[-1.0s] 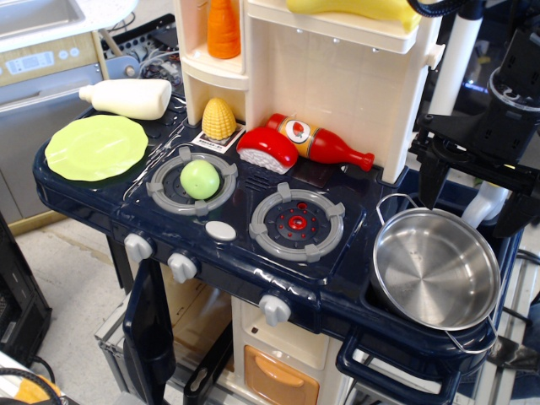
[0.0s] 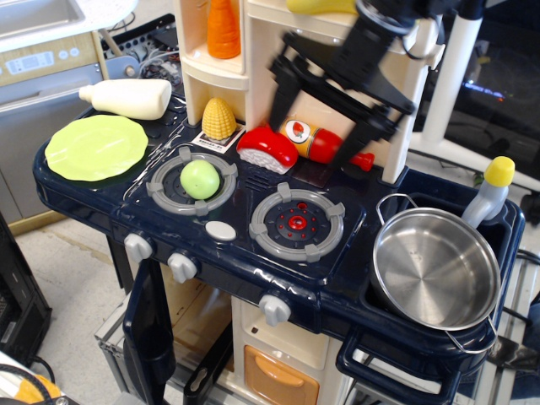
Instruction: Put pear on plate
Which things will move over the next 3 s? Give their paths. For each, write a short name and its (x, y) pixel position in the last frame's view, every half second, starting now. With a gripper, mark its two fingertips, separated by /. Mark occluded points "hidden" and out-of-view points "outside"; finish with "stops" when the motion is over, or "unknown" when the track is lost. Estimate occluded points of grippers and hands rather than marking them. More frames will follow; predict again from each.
green toy pear: (200, 179) (200, 179) (200, 179) (192, 171) (149, 132) (98, 115) (95, 130)
black robot gripper: (274, 128)/(335, 166) (213, 139)/(269, 170) (174, 156)/(226, 182) (162, 170)/(211, 194) (125, 132)/(167, 154) (75, 117)/(113, 139) (73, 132)/(109, 153)

